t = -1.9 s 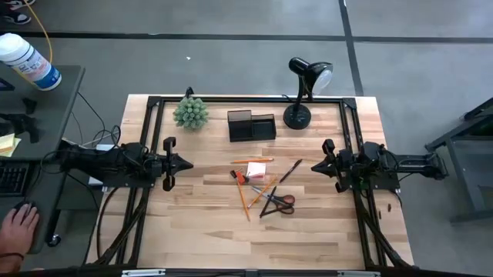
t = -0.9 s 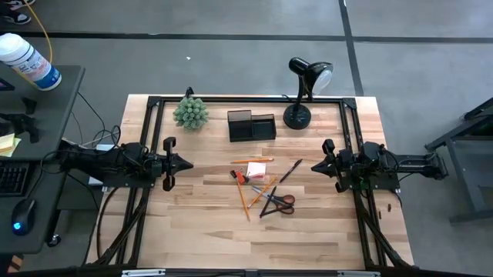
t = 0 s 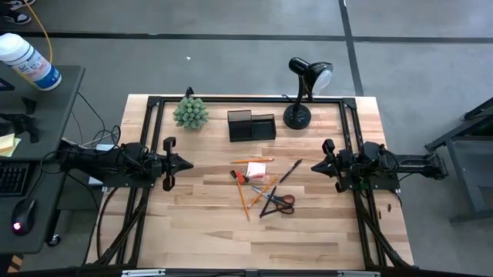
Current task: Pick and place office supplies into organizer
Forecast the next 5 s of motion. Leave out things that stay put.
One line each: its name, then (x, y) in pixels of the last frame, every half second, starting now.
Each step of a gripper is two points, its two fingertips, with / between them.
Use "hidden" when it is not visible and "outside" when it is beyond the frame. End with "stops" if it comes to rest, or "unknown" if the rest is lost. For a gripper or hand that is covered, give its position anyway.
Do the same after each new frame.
robot's left gripper: (193, 168)/(193, 168) (193, 168)/(193, 168) (193, 168)/(193, 168) (193, 168)/(193, 168) (193, 168)/(193, 168) (193, 168)/(193, 168) (192, 164)/(192, 164) (180, 140)/(180, 140) (162, 123)/(162, 123) (154, 110)/(154, 110) (187, 111)/(187, 111)
robot's right gripper: (311, 170)/(311, 169) (311, 170)/(311, 169) (311, 170)/(311, 169) (311, 170)/(311, 169) (311, 170)/(311, 169) (311, 169)/(311, 168) (321, 139)/(321, 138) (329, 133)/(329, 132) (337, 121)/(337, 121) (337, 119)/(337, 116) (329, 125)/(331, 118)

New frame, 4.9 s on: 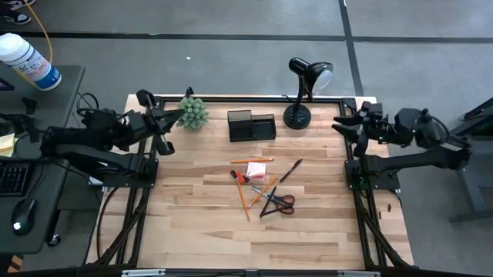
orange pencil: (253, 161) (253, 161) (253, 161) (253, 161) (253, 161) (253, 161) (253, 161) (253, 161) (252, 156) (252, 151) (252, 150)
robot's left gripper: (185, 111)/(185, 111) (200, 119)/(200, 120) (217, 134)/(217, 134) (218, 139)/(218, 139) (216, 143)/(216, 143) (211, 151)/(211, 151) stops
robot's right gripper: (329, 126)/(331, 120) (329, 112)/(332, 104) (302, 142)/(303, 133) (286, 163)/(284, 155) (272, 176)/(268, 167) (260, 181)/(259, 172) (259, 181)/(258, 172) (259, 179)/(259, 174) (266, 176)/(266, 176) (265, 156)/(265, 156) (269, 136)/(269, 136)

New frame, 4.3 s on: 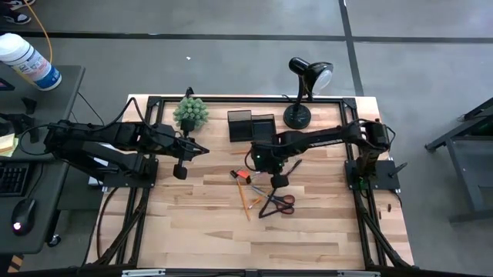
robot's right gripper: (268, 171)/(268, 170) (266, 144)/(266, 144) (266, 127)/(266, 127) (266, 127)/(266, 127) (265, 132)/(265, 132) (266, 132)/(266, 132) (268, 131)/(267, 127) (268, 130)/(266, 125) (268, 154)/(268, 148) (294, 183)/(294, 179) (300, 183)/(299, 180)

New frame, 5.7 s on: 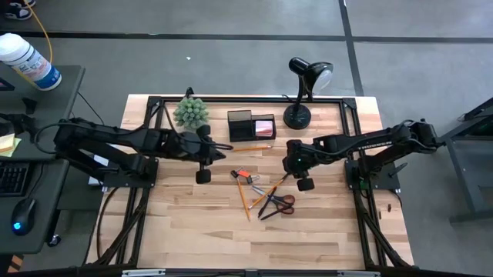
orange pencil: (266, 193) (266, 193) (266, 193) (266, 193) (266, 193) (262, 193) (258, 160) (254, 121) (251, 112) (248, 116) (247, 118)
orange pencil: (243, 199) (243, 199) (243, 199) (243, 199) (243, 199) (228, 194) (220, 192) stops
robot's right gripper: (287, 174)/(286, 169) (284, 172)/(282, 167) (282, 179)/(280, 174) (280, 186)/(277, 181) (280, 186)/(278, 182) (280, 184)/(280, 184) (277, 158)/(277, 157) (281, 114)/(281, 113) (271, 110)/(271, 109) (269, 119)/(269, 119) (268, 119)/(269, 119)

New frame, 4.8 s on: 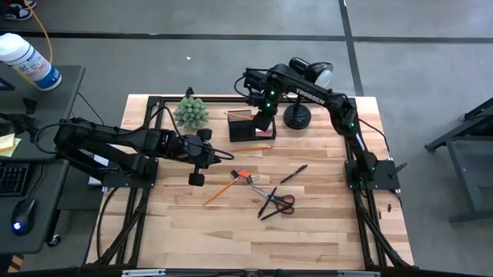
orange pencil: (246, 119) (248, 116) (250, 117) (250, 120) (241, 102) (233, 83) (223, 74) (212, 70) (200, 66) (199, 62) (198, 58)
robot's left gripper: (220, 162)/(220, 162) (220, 154)/(220, 154) (218, 140)/(218, 140) (212, 121)/(212, 121) (223, 103)/(223, 104) (220, 80)/(225, 89) (218, 73)/(223, 83) (210, 62)/(212, 71) (201, 61)/(202, 72) (208, 68)/(208, 79) (207, 63)/(210, 74)
robot's right gripper: (265, 124)/(266, 124) (273, 104)/(273, 104) (272, 102)/(272, 102) (270, 105)/(270, 105) (275, 99)/(275, 99) (262, 90)/(263, 89) (250, 84)/(250, 83) (233, 71)/(233, 70) (222, 83)/(223, 82) (221, 75)/(222, 74) (222, 68)/(222, 67)

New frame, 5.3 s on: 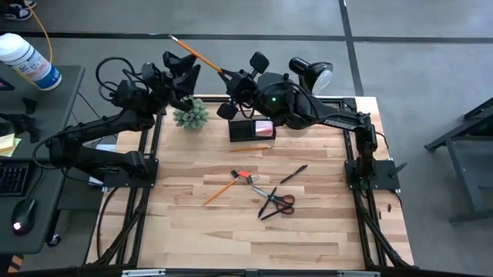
orange pencil: (197, 55) (198, 59) (198, 63) (199, 67) (200, 69) (202, 72) (211, 79) (230, 92) (245, 102) hidden hidden
robot's left gripper: (196, 53)/(199, 63) (192, 51)/(194, 62) (191, 51)/(193, 62) (194, 55)/(195, 59) (196, 58)/(196, 59) (197, 60)/(197, 60) (212, 71)/(212, 71) (239, 88)/(239, 88) (252, 98)/(252, 98) stops
robot's right gripper: (222, 71)/(222, 70) (219, 81)/(220, 80) (221, 81)/(222, 80) (222, 81)/(223, 81) (223, 84)/(224, 82) (225, 83)/(229, 76) (247, 102)/(250, 96) (268, 126)/(271, 121) (291, 147)/(292, 146) (286, 153)/(286, 153) (282, 150)/(282, 150)

